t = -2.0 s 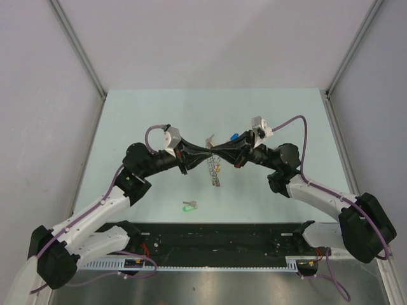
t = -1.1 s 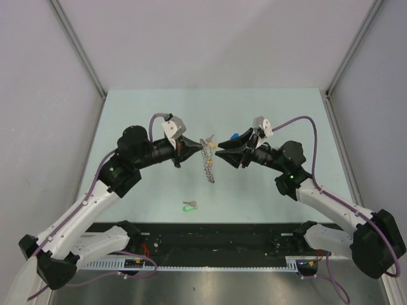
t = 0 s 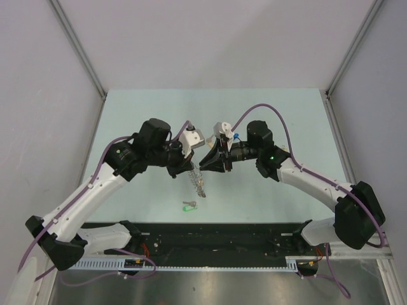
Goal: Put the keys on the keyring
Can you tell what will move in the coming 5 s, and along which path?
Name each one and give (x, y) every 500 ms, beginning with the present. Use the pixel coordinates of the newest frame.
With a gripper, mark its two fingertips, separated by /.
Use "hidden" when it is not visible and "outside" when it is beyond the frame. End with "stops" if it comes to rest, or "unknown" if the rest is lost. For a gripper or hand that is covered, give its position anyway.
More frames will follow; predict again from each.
large metal keyring with small rings: (197, 178) (198, 181) (198, 183) (198, 182) (198, 181) (198, 182) (198, 182) (200, 178) (202, 173) (200, 173) (203, 171)
key with yellow tag: (200, 182) (202, 184) (200, 184) (202, 184) (202, 184) (202, 185) (201, 185) (202, 181) (204, 177) (203, 173) (206, 173)
robot's left gripper: (193, 168)/(193, 168) (196, 169)/(196, 169) (196, 169)/(196, 169) (196, 170)/(196, 170) (196, 170)/(196, 170) (195, 170)/(195, 170) (196, 170)/(196, 170) (195, 170)/(195, 170) (180, 149)/(186, 156) (193, 152)/(197, 157) (198, 156)/(201, 162)
robot's right gripper: (199, 168)/(199, 164) (196, 171)/(196, 169) (198, 168)/(197, 166) (199, 167)/(199, 163) (198, 167)/(198, 165) (197, 169)/(197, 167) (197, 169)/(197, 168) (196, 169)/(196, 169) (201, 161)/(201, 161) (205, 155)/(205, 155) (206, 154)/(206, 154)

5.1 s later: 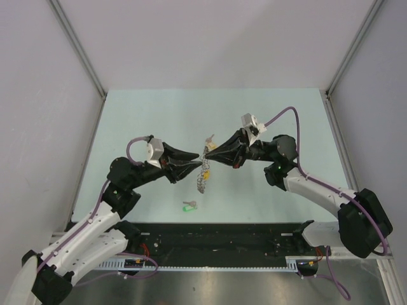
large metal keyring with small rings: (203, 170) (205, 169) (202, 172) (199, 174) (196, 170) (196, 171) (196, 174) stops
key with yellow tag: (206, 173) (203, 178) (204, 175) (202, 175) (202, 173) (201, 175) (199, 178) stops
robot's left gripper: (199, 155)/(202, 161) (202, 159)/(202, 159) (200, 158)/(201, 160) (200, 158)/(200, 158) (195, 157)/(195, 157) (195, 165)/(195, 165) (196, 165)/(196, 165) (195, 163)/(196, 164) (191, 161)/(194, 168) (195, 164)/(196, 166) (196, 166)/(197, 167)
robot's right gripper: (205, 154)/(205, 154) (203, 156)/(203, 156) (203, 157)/(203, 157) (203, 157)/(203, 157) (207, 157)/(207, 152) (200, 161)/(200, 157) (197, 165)/(197, 163) stops

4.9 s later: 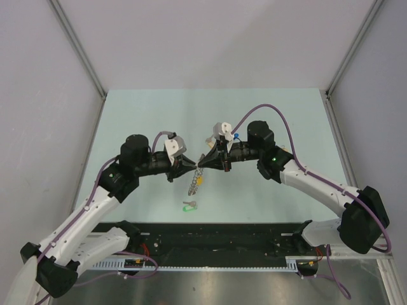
large metal keyring with small rings: (196, 175) (198, 176) (199, 177) (183, 167) (166, 158) (159, 155) (158, 154) (160, 155) (178, 160) (180, 162) (160, 153)
key with green tag: (189, 206) (189, 206) (189, 206) (189, 206) (189, 206) (189, 206) (189, 206) (198, 201) (215, 176) (223, 178) (228, 188)
key with yellow tag: (199, 180) (199, 182) (200, 177) hidden hidden hidden hidden hidden (186, 160) (184, 163) hidden
robot's left gripper: (196, 165)/(196, 166) (197, 168)/(197, 169) (195, 166)/(195, 166) (175, 152)/(175, 152) (150, 146)/(150, 146) (148, 146)/(148, 146) (148, 146)/(148, 146) (151, 146)/(151, 146) (174, 151)/(174, 151) (183, 151)/(183, 151) (154, 143)/(154, 143)
robot's right gripper: (198, 164)/(198, 164) (197, 167)/(197, 167) (198, 167)/(199, 158) (199, 186)/(201, 175) (193, 212)/(196, 203) (195, 206)/(199, 202) (196, 207)/(198, 205) (200, 197)/(200, 197) (215, 171)/(215, 171) (223, 166)/(223, 166) (231, 184)/(231, 184)

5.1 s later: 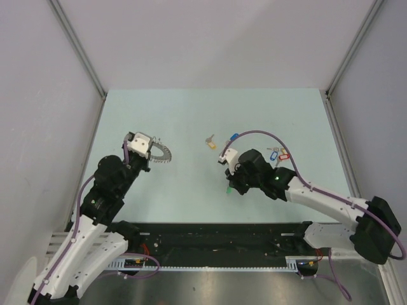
large metal keyring with small rings: (157, 151) (156, 151) (156, 152) (157, 152) (157, 152) (158, 152) (158, 152) (167, 157) (188, 162) (201, 169) (205, 174)
key with green tag: (229, 189) (223, 194) (219, 192) (218, 192) (219, 192) (219, 193) (220, 194) (218, 184) (222, 163) (222, 157) (211, 165)
robot's left gripper: (151, 142)/(151, 142) (145, 141)/(145, 141) (145, 141)/(145, 141) (145, 141)/(145, 141) (146, 141)/(146, 141) (147, 142)/(147, 142) (147, 142)/(147, 142) (158, 145)/(158, 145) (187, 150)/(187, 150) (197, 158)/(197, 158) (198, 161)/(198, 161)
robot's right gripper: (230, 184)/(230, 184) (219, 187)/(219, 187) (214, 186)/(214, 186) (214, 187)/(214, 187) (212, 187)/(212, 187) (213, 188)/(213, 188) (214, 189)/(214, 189) (214, 183)/(214, 183) (218, 156)/(218, 156) (218, 149)/(218, 149) (204, 160)/(204, 160)

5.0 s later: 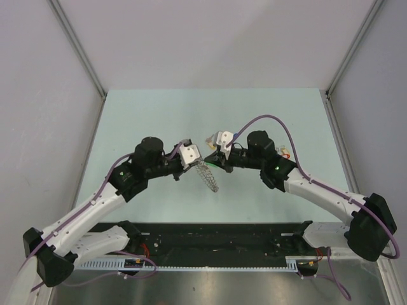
large metal keyring with small rings: (205, 174) (196, 170) (201, 172) (202, 181) (202, 174) (202, 176) (203, 179) stops
key with green tag: (211, 165) (210, 168) (213, 166) (212, 169) (211, 171) (212, 173) stops
key with yellow tag: hidden (200, 173) (203, 179) (205, 183) (206, 184) (205, 185) (206, 186) (206, 186) (204, 186) hidden hidden
robot's left gripper: (198, 162)/(198, 162) (196, 159)/(196, 159) (200, 168)/(200, 168) (200, 170)/(200, 170) (200, 170)/(200, 170) (201, 171)/(201, 171) stops
robot's right gripper: (205, 159)/(205, 159) (205, 163)/(205, 163) (211, 159)/(211, 159) (208, 164)/(208, 164) (206, 167)/(206, 167) (207, 168)/(207, 168) (206, 170)/(206, 170) stops

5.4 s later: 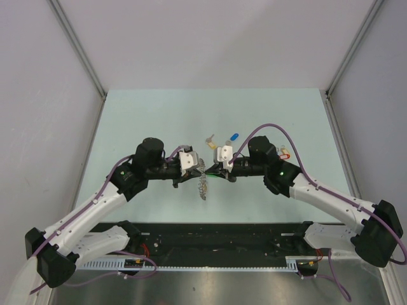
large metal keyring with small rings: (202, 179) (202, 184) (202, 182) (202, 183) (202, 182) (202, 184) (202, 185) (200, 185) (201, 186) stops
key with yellow tag: (205, 187) (204, 188) (204, 189) (204, 189) (204, 189) (203, 191) (202, 192) (199, 193) (201, 194) stops
robot's left gripper: (201, 174)/(201, 174) (200, 175)/(200, 175) (201, 175)/(201, 175) (201, 175)/(201, 175) (201, 175)/(201, 175) (200, 175)/(200, 175) (200, 176)/(200, 176) (199, 178)/(199, 178) (199, 181)/(199, 181) (200, 182)/(200, 182) (202, 183)/(202, 183)

